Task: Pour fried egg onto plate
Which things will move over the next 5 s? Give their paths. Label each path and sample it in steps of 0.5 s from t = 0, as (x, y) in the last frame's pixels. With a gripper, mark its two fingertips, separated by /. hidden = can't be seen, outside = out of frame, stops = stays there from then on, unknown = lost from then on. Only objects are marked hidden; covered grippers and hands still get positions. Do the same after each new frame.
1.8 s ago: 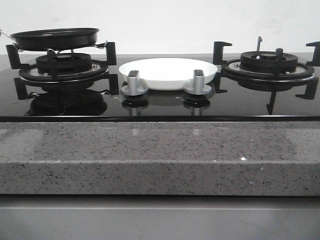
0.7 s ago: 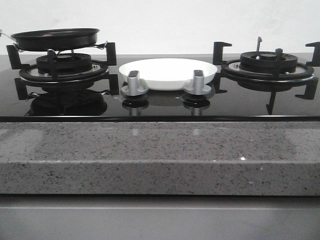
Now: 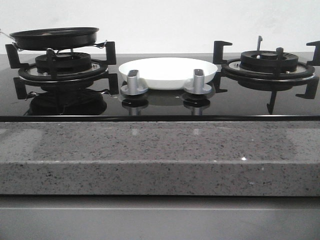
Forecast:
white plate: (168, 74) (168, 74) (168, 74) (168, 74) (168, 74) (168, 74) (167, 72) (170, 52) (183, 19) (178, 47) (176, 56)
right gripper: outside outside outside outside (237, 17)/(262, 17) (210, 51)/(225, 50) (202, 69)/(213, 67) (207, 47)/(214, 46) (227, 14)/(232, 14) (229, 40)/(237, 38) (229, 48)/(237, 46)

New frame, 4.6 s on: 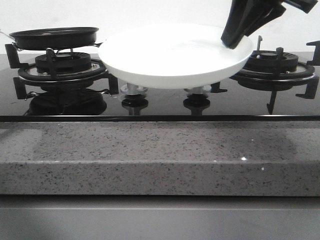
white plate: (176, 56) (176, 56) (176, 57) (176, 57) (176, 57) (176, 57) (176, 57) (176, 57) (176, 57) (177, 61) (178, 62)
black frying pan: (55, 39) (55, 39) (55, 39) (55, 39) (55, 39) (59, 33) hidden (140, 0) (145, 0) (153, 0) (164, 0)
fried egg: hidden hidden hidden hidden hidden (57, 32) hidden (136, 0) (138, 0) (147, 25) (152, 66)

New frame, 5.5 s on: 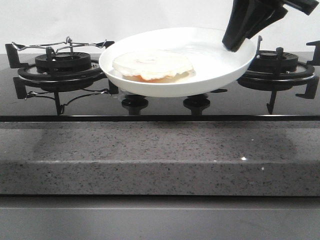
white plate: (178, 62) (178, 62) (178, 62) (178, 62) (178, 62) (178, 62) (178, 62) (178, 62) (178, 62) (167, 44) (170, 62)
black frying pan: hidden (45, 5) (56, 31) (56, 37) stops
fried egg: (153, 67) (153, 67) (153, 67) (153, 67) (153, 67) (153, 67) (153, 67) (153, 67) (153, 67) (145, 46) (150, 64)
right gripper: (230, 50)/(238, 49) (230, 50)/(238, 49) (230, 50)/(238, 49) (230, 50)/(238, 49) (230, 50)/(238, 49) (230, 50)/(238, 49) (230, 50)/(238, 49) (230, 50)/(238, 49) (230, 50)/(238, 49) (216, 39)/(223, 38) (211, 60)/(217, 59)

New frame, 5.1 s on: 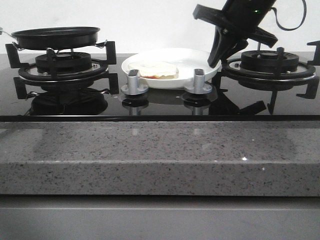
right gripper: (211, 67)/(217, 65) (224, 44)/(229, 45) outside outside outside outside outside outside outside outside outside

